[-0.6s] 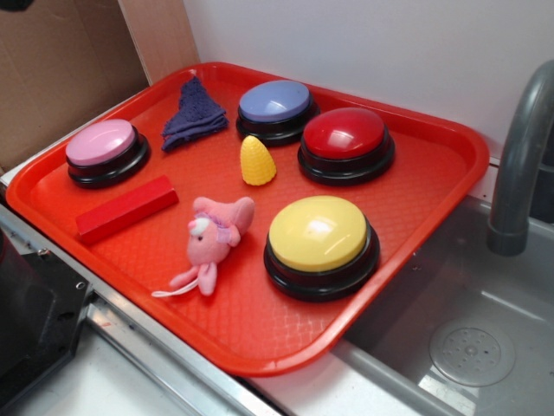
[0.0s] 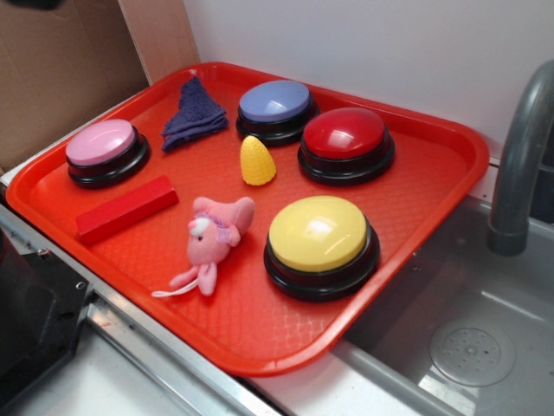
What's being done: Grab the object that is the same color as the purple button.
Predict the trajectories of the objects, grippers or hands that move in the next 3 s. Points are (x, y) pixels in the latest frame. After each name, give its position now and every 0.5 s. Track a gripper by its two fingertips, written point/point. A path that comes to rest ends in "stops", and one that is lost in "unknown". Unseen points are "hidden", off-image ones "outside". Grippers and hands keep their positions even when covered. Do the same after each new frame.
robot's right gripper: (7, 2)/(58, 11) outside (105, 42)/(167, 23) (149, 85)/(205, 72) (179, 96)/(234, 91) (158, 112)/(211, 110) (188, 116)/(223, 113)

